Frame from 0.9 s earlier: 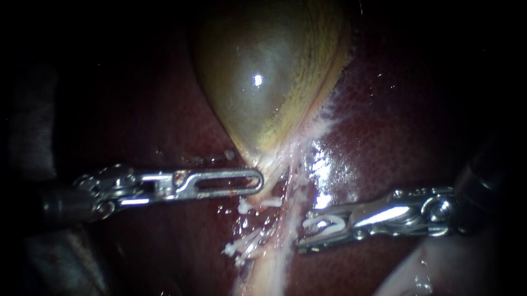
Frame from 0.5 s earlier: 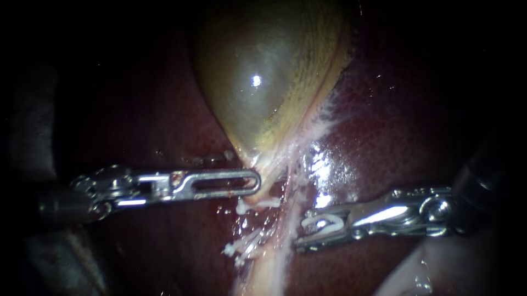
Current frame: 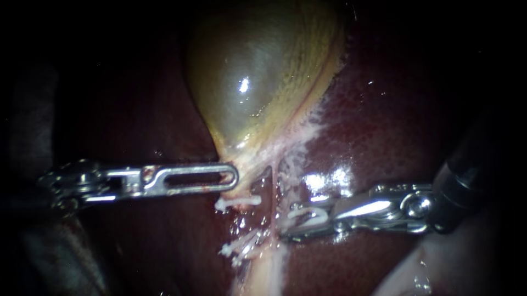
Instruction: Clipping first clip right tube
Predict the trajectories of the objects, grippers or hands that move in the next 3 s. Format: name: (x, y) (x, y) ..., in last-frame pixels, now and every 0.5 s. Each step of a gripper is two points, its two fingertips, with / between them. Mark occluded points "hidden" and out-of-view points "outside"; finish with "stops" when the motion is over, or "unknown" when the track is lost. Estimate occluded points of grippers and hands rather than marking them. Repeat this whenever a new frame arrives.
white surgical clip: (304, 220) (292, 219) (283, 222) (274, 226) (264, 229) stops
left gripper: (238, 174)/(236, 178) (227, 176)/(226, 180) stops
right gripper: (288, 210)/(279, 237) (277, 209)/(268, 234) (269, 213)/(260, 238) (261, 217)/(251, 241) (253, 221)/(242, 245) (250, 223)/(242, 239) (247, 224)/(243, 233)

